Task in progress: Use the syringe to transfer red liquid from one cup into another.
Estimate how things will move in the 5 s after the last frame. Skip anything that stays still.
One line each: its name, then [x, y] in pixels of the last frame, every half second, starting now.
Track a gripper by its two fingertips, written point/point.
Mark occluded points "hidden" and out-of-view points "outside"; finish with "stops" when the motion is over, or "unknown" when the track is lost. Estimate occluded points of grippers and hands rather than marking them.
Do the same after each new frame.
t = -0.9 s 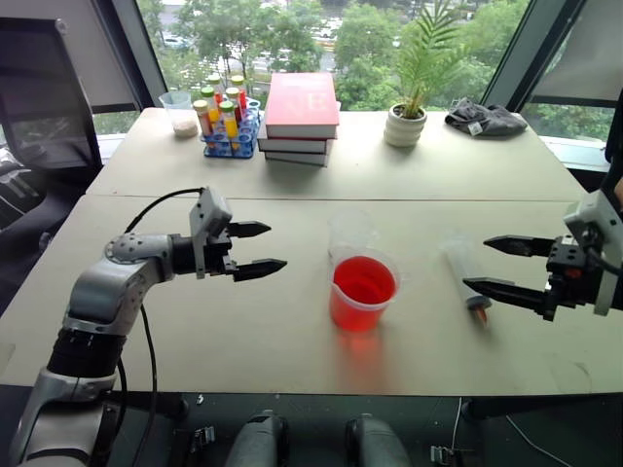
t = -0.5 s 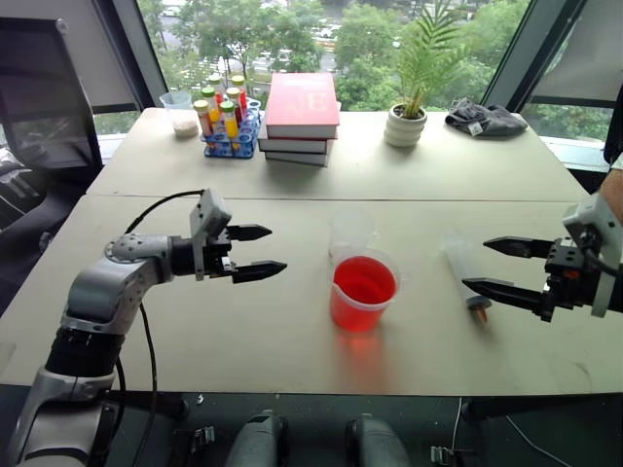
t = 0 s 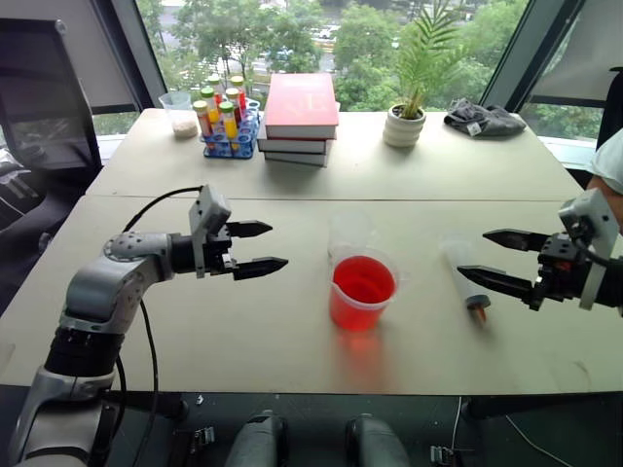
large clear plastic syringe: [465, 273] [465, 273] [468, 272] [456, 254] [397, 204] [364, 219] [358, 231] [356, 232] [362, 231] [363, 227] [362, 221]
left gripper: [289, 261]/[274, 228] [298, 258]/[283, 224] [301, 257]/[284, 224] [300, 248]/[281, 213] [310, 218]/[296, 181] [343, 198]/[335, 157] [357, 205]/[355, 162] [366, 195]/[358, 178] [376, 187]/[367, 178] [376, 176]/[367, 167] [369, 169]/[361, 156]
right gripper: [457, 269]/[482, 234] [449, 266]/[464, 256] [446, 269]/[460, 266] [432, 254]/[451, 250] [371, 208]/[401, 194] [341, 223]/[368, 205] [334, 233]/[361, 215] [332, 235]/[360, 217] [337, 235]/[364, 218] stops

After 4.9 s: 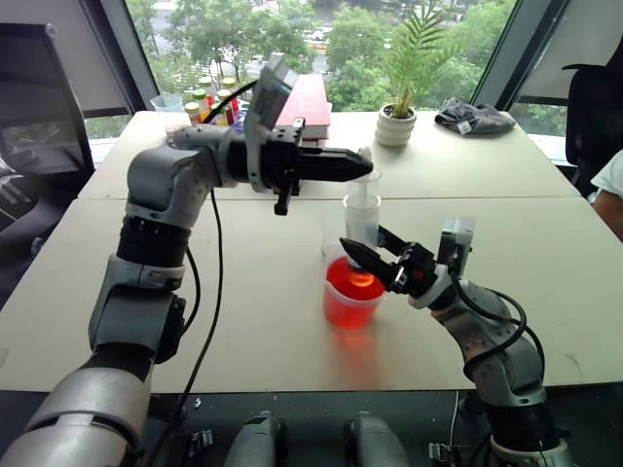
large clear plastic syringe: [362, 223] [362, 215] [365, 188] [363, 140] [342, 164] [340, 167] [339, 174] [340, 179] [342, 183] [346, 180] [349, 171]
left gripper: [374, 167]/[365, 158] [350, 175]/[343, 148] [327, 180]/[320, 141] [319, 163]/[305, 128] [340, 142]/[321, 108] [358, 136]/[340, 105] [359, 131]/[347, 111] [360, 127]/[353, 116] [361, 137]/[355, 125] [355, 145]/[346, 128] [323, 166]/[306, 140]
right gripper: [339, 238]/[366, 221] [338, 231]/[365, 214] [339, 206]/[368, 189] [337, 158]/[366, 143] [323, 176]/[347, 162] [321, 179]/[345, 165] [319, 186]/[343, 170] [320, 191]/[343, 174] [323, 190]/[345, 174] [326, 184]/[349, 168] [327, 175]/[352, 160]

